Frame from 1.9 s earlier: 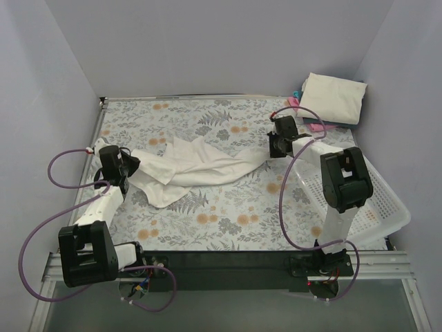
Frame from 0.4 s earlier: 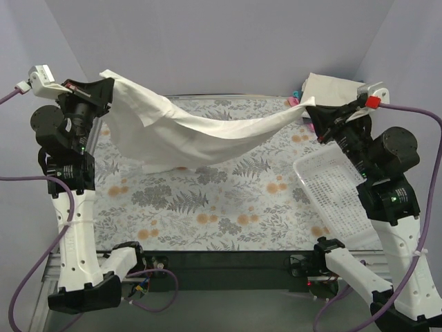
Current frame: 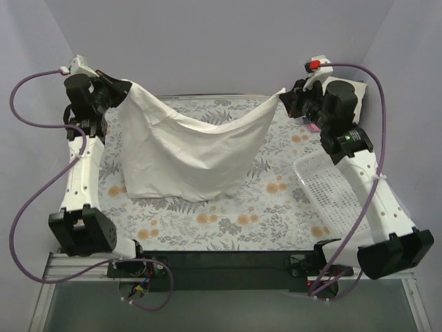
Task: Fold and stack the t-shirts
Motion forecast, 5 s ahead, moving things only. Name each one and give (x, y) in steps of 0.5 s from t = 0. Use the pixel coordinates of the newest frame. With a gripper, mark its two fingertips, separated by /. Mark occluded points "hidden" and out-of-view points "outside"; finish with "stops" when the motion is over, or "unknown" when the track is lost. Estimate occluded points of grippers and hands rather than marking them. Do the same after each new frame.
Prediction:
white t-shirt with robot print: (191, 151) (202, 93) (211, 129) (211, 134) (211, 140) (211, 144) (211, 144) (211, 144) (211, 144) (211, 146) (211, 150)
robot's left gripper: (129, 83)/(130, 81) (130, 42)/(132, 41) (141, 132)/(143, 131) (150, 173)/(156, 168) (140, 171)/(154, 155) (158, 163)/(173, 149) (147, 162)/(163, 147) (129, 161)/(145, 144) stops
robot's right gripper: (280, 94)/(283, 93) (284, 59)/(286, 58) (280, 128)/(282, 127) (266, 170)/(268, 170) (270, 169)/(285, 167) (224, 178)/(236, 171) (188, 197)/(197, 188) (179, 201)/(188, 192) (174, 198)/(184, 190) (175, 195)/(176, 193) (188, 202)/(189, 201)

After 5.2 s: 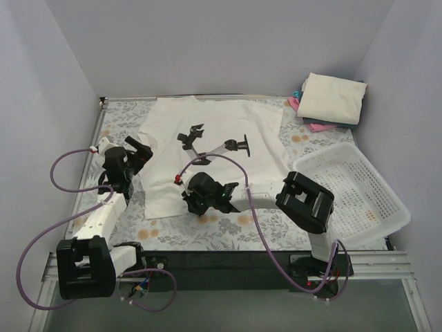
white t-shirt with robot print: (211, 152) (211, 157) (211, 157) (211, 157) (209, 156) (203, 150) stops
robot's left gripper: (132, 164)/(148, 147) (142, 167)/(158, 151) (150, 168)/(166, 152) (143, 162)/(157, 145) (141, 154)/(154, 137) (135, 144)/(147, 127) (135, 139)/(151, 122) (159, 170)/(183, 159) (146, 206)/(166, 190) (144, 211)/(155, 198) (145, 213)/(152, 202)
robot's right gripper: (189, 211)/(190, 209) (187, 223)/(193, 214) (203, 192)/(216, 181) (232, 168)/(246, 163) (225, 164)/(238, 159) (214, 158)/(226, 152) (222, 161)/(234, 154) (238, 160)/(253, 153) (258, 169)/(275, 163) (268, 168)/(287, 162) (270, 168)/(289, 164)

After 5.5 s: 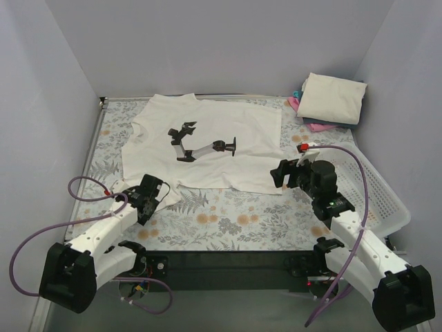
white plastic basket: (351, 194) (351, 194) (351, 194) (346, 194) (349, 193) (352, 192) (356, 189) stops
robot's left gripper: (143, 217)/(149, 207) (144, 216)/(148, 208) (147, 208)/(148, 205) (147, 178)/(148, 175) (149, 174)/(151, 172) (151, 173)/(153, 171) stops
robot's right gripper: (271, 170)/(289, 166) (273, 170)/(291, 166) (275, 169)/(293, 167) (277, 170)/(293, 168) (259, 173)/(275, 169) (269, 177)/(287, 174) (278, 162)/(296, 161) (265, 155)/(282, 152) (267, 184)/(283, 182) (269, 190)/(284, 189) (275, 191)/(277, 191)

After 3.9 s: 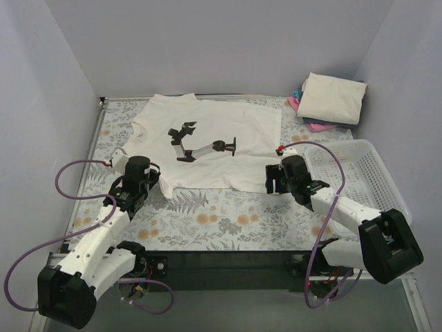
white t-shirt with robot print: (203, 146) (203, 146) (203, 147) (203, 147) (205, 142) (207, 137) (208, 133) stops
robot's left gripper: (153, 172)/(155, 170) (154, 172)/(155, 170) (154, 172)/(156, 170) (151, 171)/(152, 169) (151, 163)/(153, 161) (156, 130)/(158, 128) (157, 121)/(159, 120) (157, 118)/(159, 117) (144, 118)/(162, 105) (157, 136)/(175, 125) (159, 144)/(177, 133)
robot's right gripper: (266, 184)/(282, 181) (269, 189)/(283, 188) (273, 191)/(280, 190) (276, 195)/(277, 194) (270, 181)/(272, 181) (270, 154)/(272, 153) (270, 142)/(272, 142) (271, 141)/(273, 140) (269, 138)/(282, 136) (271, 145)/(284, 144) (272, 151)/(279, 150)

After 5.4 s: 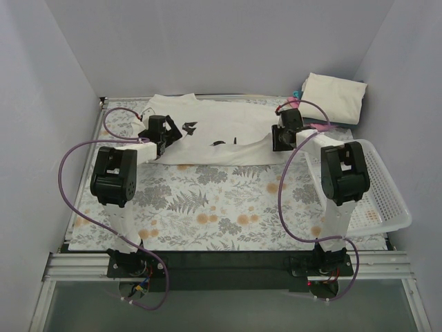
robot's left gripper: (159, 144)/(177, 133) (158, 145)/(176, 133) (158, 146)/(176, 134) (156, 146)/(174, 134) (153, 145)/(170, 133) (153, 145)/(170, 132) (142, 133)/(161, 120) (130, 144)/(148, 132) (131, 146)/(147, 134) (138, 146)/(155, 134) (140, 146)/(156, 133)
robot's right gripper: (274, 149)/(280, 148) (273, 149)/(278, 149) (271, 138)/(277, 138) (272, 142)/(274, 142) (277, 143)/(279, 143) (282, 144)/(284, 144) (276, 140)/(288, 139) (260, 154)/(272, 151) (251, 165)/(261, 161) (246, 163)/(256, 160) (251, 163)/(254, 162)

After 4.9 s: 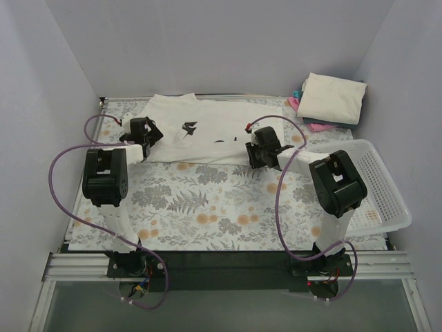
white t-shirt with robot print: (209, 131) (208, 131) (206, 145) (204, 159) (202, 168) stops
robot's left gripper: (140, 146)/(157, 133) (140, 146)/(155, 132) (137, 165)/(151, 149) (135, 187)/(150, 170) (130, 183)/(144, 164) (139, 151)/(156, 135) (163, 148)/(181, 136) (161, 154)/(179, 141) (155, 156)/(173, 143) (164, 112)/(184, 105) (170, 117)/(190, 115)
robot's right gripper: (250, 163)/(255, 161) (251, 165)/(252, 164) (252, 180)/(254, 179) (254, 198)/(255, 197) (253, 211)/(255, 210) (233, 173)/(251, 165) (252, 168)/(270, 165) (251, 163)/(269, 159) (250, 160)/(266, 156) (252, 152)/(270, 148) (253, 162)/(270, 157)

